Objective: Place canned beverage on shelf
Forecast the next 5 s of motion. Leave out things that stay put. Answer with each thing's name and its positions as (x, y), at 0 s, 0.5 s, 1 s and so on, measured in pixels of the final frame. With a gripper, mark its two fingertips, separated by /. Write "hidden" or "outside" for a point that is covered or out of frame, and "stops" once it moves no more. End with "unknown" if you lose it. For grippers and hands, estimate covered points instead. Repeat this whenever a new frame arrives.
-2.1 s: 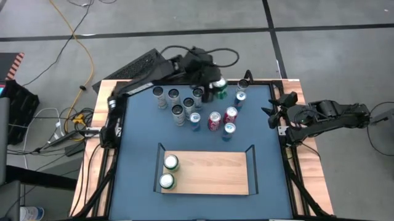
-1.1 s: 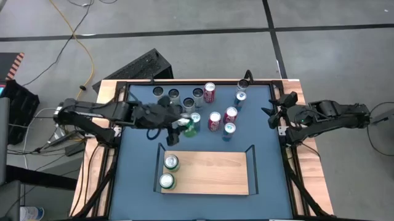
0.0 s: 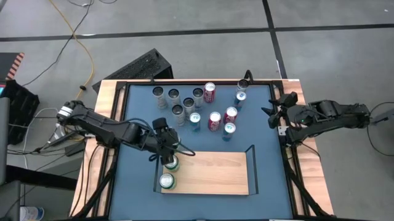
robot's left gripper: (176, 134)/(178, 146) (175, 137)/(178, 149) (174, 140)/(177, 152) (173, 140)/(176, 152) (174, 141)/(176, 154) (173, 138)/(176, 152) (174, 126)/(179, 140) (166, 105)/(173, 119) (151, 107)/(155, 124) (143, 106)/(147, 125) (143, 107)/(147, 125)
robot's right gripper: (262, 108)/(268, 101) (262, 108)/(268, 101) (262, 108)/(268, 101) (262, 108)/(268, 101) (262, 108)/(268, 101) (257, 109)/(263, 102) (224, 119)/(228, 111) (201, 134)/(201, 134) (181, 136)/(181, 136) (179, 140)/(179, 140) (176, 142)/(176, 142)

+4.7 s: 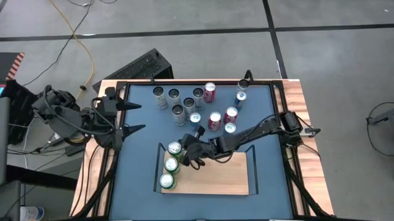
robot's right gripper: (179, 141)/(179, 141) (176, 141)/(176, 141) (180, 143)/(180, 143) (180, 143)/(180, 143) (178, 143)/(178, 143) (183, 146)/(183, 146) (183, 159)/(183, 159) (180, 150)/(180, 150) (179, 153)/(179, 153) (181, 162)/(181, 162) (179, 165)/(179, 165)

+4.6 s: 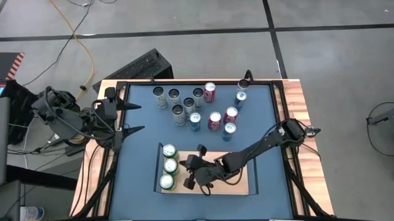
robot's left gripper: (143, 108)/(146, 126) (143, 108)/(146, 127) (143, 108)/(146, 127) (150, 110)/(154, 128) (168, 97)/(173, 113) (181, 93)/(184, 107) (180, 98)/(181, 111) (179, 95)/(181, 108) (168, 85)/(171, 98) (186, 90)/(189, 103) (209, 97)/(211, 110)
robot's right gripper: (179, 164)/(179, 164) (178, 164)/(178, 164) (179, 161)/(179, 161) (200, 142)/(201, 139) (226, 129)/(230, 117) (236, 123)/(240, 110) (243, 108)/(248, 96) (233, 113)/(237, 102) (217, 121)/(218, 111) (222, 117)/(223, 106) (234, 108)/(238, 98)

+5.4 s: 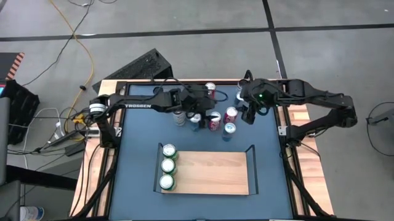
dark red soda can: (214, 121) (214, 121) (214, 121) (214, 122) (217, 122) (209, 133) (201, 148) (194, 167) (188, 181) stops
robot's left gripper: (217, 104)/(218, 116) (218, 111)/(219, 123) (217, 114)/(217, 125) (217, 115)/(218, 125) (221, 112)/(221, 123) (214, 115)/(214, 128) (202, 142)/(205, 156) (193, 162)/(194, 177) (190, 171)/(192, 185) stops
robot's right gripper: (236, 108)/(240, 98) (237, 110)/(241, 100) (237, 111)/(241, 100) (238, 111)/(242, 101) (246, 105)/(251, 95) (257, 101)/(262, 91) (256, 105)/(259, 95) stops

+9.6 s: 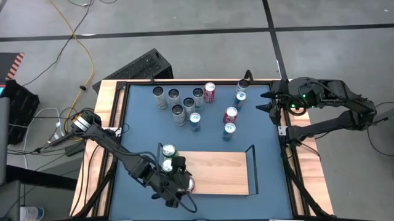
robot's left gripper: (192, 176)/(190, 191) (191, 158)/(191, 174) (204, 98)/(209, 112) (207, 71)/(213, 83) (213, 67)/(218, 78) (211, 77)/(215, 87) (211, 81)/(214, 92) stops
robot's right gripper: (256, 106)/(260, 97) (256, 106)/(260, 96) (254, 104)/(259, 94) (255, 101)/(260, 90) (251, 95)/(257, 86) stops

